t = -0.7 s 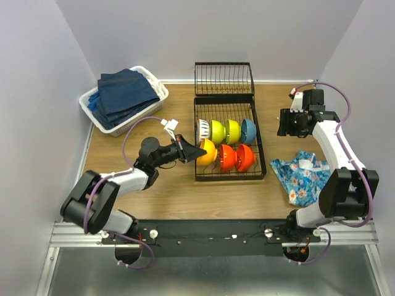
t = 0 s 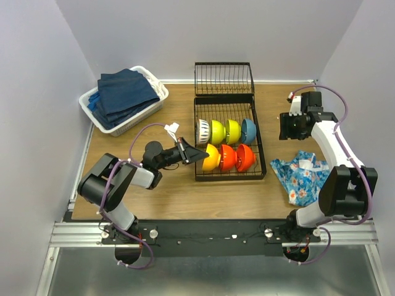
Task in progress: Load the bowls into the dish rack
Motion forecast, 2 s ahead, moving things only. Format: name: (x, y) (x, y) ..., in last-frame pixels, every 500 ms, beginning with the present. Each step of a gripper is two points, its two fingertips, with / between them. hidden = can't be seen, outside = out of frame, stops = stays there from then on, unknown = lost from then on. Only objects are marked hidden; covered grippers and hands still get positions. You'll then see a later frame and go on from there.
robot's left gripper: (209, 153)/(209, 153) (201, 153)/(201, 153) (193, 157)/(199, 154) (172, 146)/(185, 150) (135, 123)/(154, 128)
robot's right gripper: (280, 138)/(292, 137) (279, 141)/(291, 140) (278, 142)/(289, 141) (276, 136)/(295, 137) (287, 111)/(308, 117)

